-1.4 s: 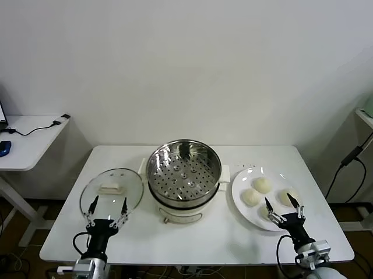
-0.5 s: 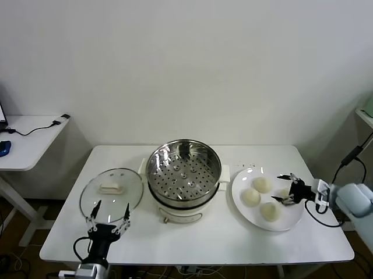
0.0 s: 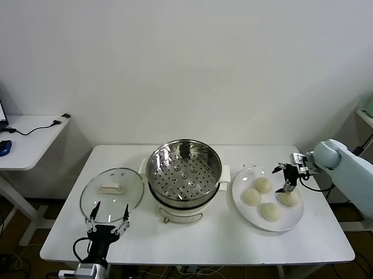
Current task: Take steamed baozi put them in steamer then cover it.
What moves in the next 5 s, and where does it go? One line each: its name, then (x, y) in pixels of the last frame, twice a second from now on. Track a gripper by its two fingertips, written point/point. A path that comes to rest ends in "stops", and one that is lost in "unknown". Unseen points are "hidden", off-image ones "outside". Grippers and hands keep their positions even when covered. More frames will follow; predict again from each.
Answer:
white baozi: (263, 185) (263, 185) (262, 184) (262, 184) (257, 164) (232, 140) (198, 139) (185, 155) (185, 161) stops
robot's left gripper: (100, 202)/(127, 205) (101, 205)/(128, 208) (104, 204)/(131, 207) (104, 206)/(130, 208) (102, 208)/(129, 211) (104, 211)/(131, 214) (101, 213)/(128, 215) (96, 215)/(124, 217) stops
robot's right gripper: (274, 174)/(277, 193) (266, 174)/(271, 191) (263, 179)/(268, 196) (263, 178)/(268, 193) (256, 159)/(264, 173) (218, 127)/(234, 136) (181, 138)/(200, 141) (175, 159)/(193, 159) (175, 161)/(196, 161) (181, 150)/(203, 151) (222, 134)/(238, 149)

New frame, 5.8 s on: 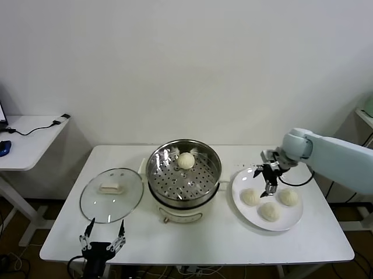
white baozi: (251, 197) (251, 197) (251, 197) (250, 183) (236, 153) (202, 146) (176, 164) (169, 174) stops
robot's right gripper: (256, 181)/(261, 201) (254, 188)/(258, 207) (252, 189)/(255, 206) (251, 179)/(254, 195) (238, 137)/(240, 153) (196, 140)/(198, 156) (172, 161)/(174, 178) (169, 167)/(172, 186) (181, 157)/(184, 176) (233, 155)/(238, 176) (267, 186)/(273, 208)

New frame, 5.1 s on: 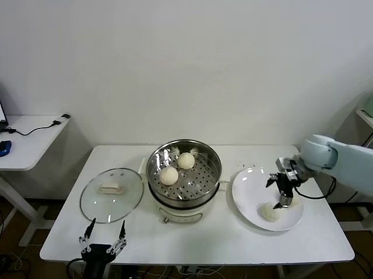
white baozi: (270, 212) (270, 212) (270, 212) (268, 205) (240, 195) (213, 185) (189, 180) (185, 189) stops
robot's left gripper: (95, 219)/(124, 221) (95, 222)/(123, 224) (95, 223)/(123, 225) (95, 224)/(123, 226) (96, 225)/(124, 227) (95, 227)/(123, 228) (93, 228)/(121, 229) (94, 229)/(122, 230) (93, 230)/(121, 231) (96, 228)/(124, 230) (97, 228)/(125, 230)
robot's right gripper: (271, 191)/(277, 212) (273, 201)/(279, 222) (270, 203)/(275, 220) (267, 194)/(274, 210) (243, 150)/(257, 162) (199, 151)/(216, 156) (180, 182)/(198, 183) (174, 188)/(197, 189) (183, 170)/(206, 174) (236, 144)/(250, 162) (282, 173)/(288, 194)

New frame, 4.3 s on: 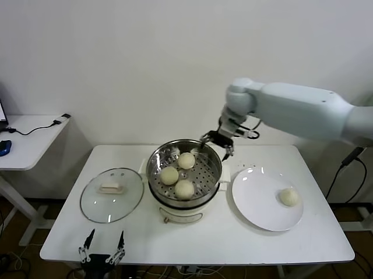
white baozi: (288, 197) (288, 197) (288, 197) (288, 197) (284, 191) (277, 180) (246, 168) (210, 155) (203, 158) (203, 164) (203, 171)
robot's left gripper: (94, 230)/(122, 231) (97, 228)/(125, 230) (97, 229)/(125, 231) (97, 230)/(125, 232) (96, 231)/(124, 233) (97, 231)/(124, 232) (104, 226)/(131, 229) stops
robot's right gripper: (209, 148)/(228, 160) (269, 161)/(276, 181) (293, 184)/(298, 204) (292, 188)/(297, 207) (287, 189)/(291, 206) (278, 177)/(281, 192) (246, 140)/(248, 155) (208, 143)/(210, 159) (203, 162)/(206, 177) (203, 163)/(207, 181) (205, 149)/(208, 168)

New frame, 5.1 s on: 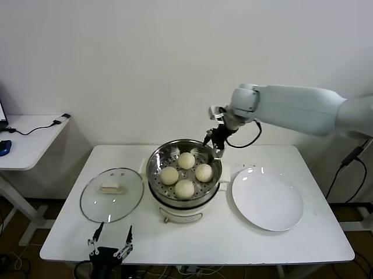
glass lid with white handle: (112, 195) (112, 195) (112, 195) (112, 195) (112, 195) (112, 195) (112, 195) (110, 195) (103, 193) (88, 184) (97, 171)
robot's left gripper: (104, 222)/(131, 226) (104, 218)/(131, 222) (100, 209)/(127, 215) (100, 195)/(117, 209) (109, 180)/(114, 194) (111, 177)/(113, 190) (109, 169)/(111, 182) (111, 173)/(112, 179) (107, 174)/(107, 176) (82, 167)/(83, 168) (88, 144)/(89, 146)
robot's right gripper: (206, 145)/(209, 164) (208, 132)/(203, 153) (224, 135)/(210, 151) (263, 164)/(245, 173) (277, 183)/(258, 189) (278, 188)/(258, 194) (279, 192)/(260, 198) (279, 194)/(259, 200) (281, 194)/(262, 201) (282, 192)/(262, 198) (280, 187)/(261, 194)

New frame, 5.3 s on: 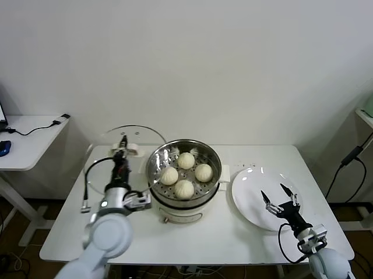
glass lid with white handle: (125, 162) (173, 163) (189, 167) (186, 169) stops
robot's left gripper: (122, 136)/(123, 138) (172, 138)/(172, 140) (188, 142)/(188, 144) (186, 144)/(186, 146) (182, 145)/(182, 147) (183, 146)/(183, 148) (182, 146)/(182, 150) (181, 140)/(183, 155) (171, 143)/(177, 161) (129, 159)/(146, 174) (102, 177)/(129, 183)
robot's right gripper: (280, 187)/(260, 193) (282, 189)/(263, 195) (283, 188)/(263, 194) (283, 187)/(263, 194) (283, 188)/(263, 194) (283, 187)/(263, 194) (283, 187)/(263, 194) (284, 186)/(264, 193) (284, 184)/(264, 191) (286, 182)/(265, 188) (283, 181)/(262, 187)

